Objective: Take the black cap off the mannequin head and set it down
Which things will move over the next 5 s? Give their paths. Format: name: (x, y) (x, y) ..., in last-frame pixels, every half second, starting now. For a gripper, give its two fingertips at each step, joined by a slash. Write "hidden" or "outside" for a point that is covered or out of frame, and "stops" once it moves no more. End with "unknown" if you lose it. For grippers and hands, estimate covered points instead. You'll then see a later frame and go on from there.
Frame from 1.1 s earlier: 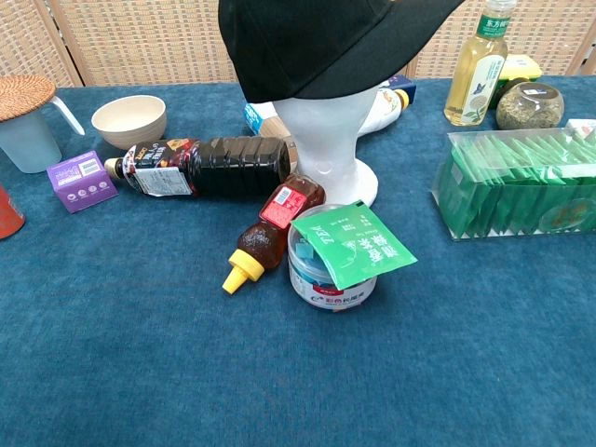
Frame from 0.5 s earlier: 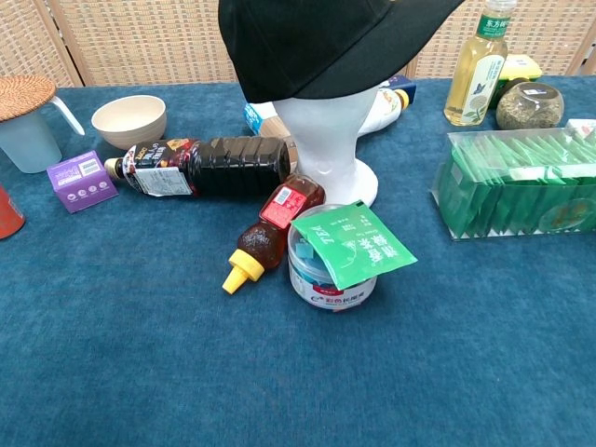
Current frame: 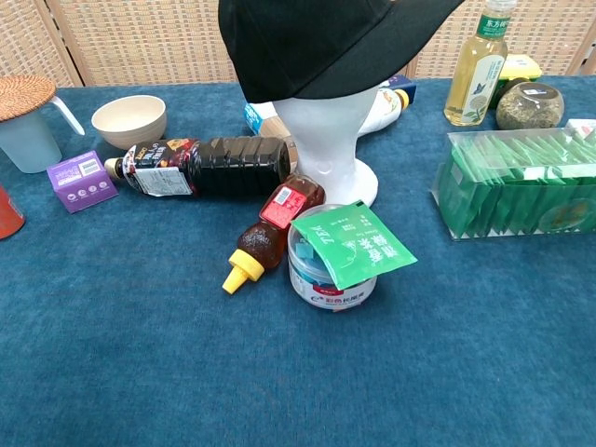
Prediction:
black baseball cap: (326, 34) (326, 34) (326, 33) (323, 28) (305, 9) (284, 0) hidden hidden (518, 0) (493, 44) (442, 110)
black robot gripper: outside (486, 80)/(484, 0) (457, 62)/(455, 5) (415, 31)/(412, 10) (398, 8)/(395, 0) outside outside outside outside outside outside

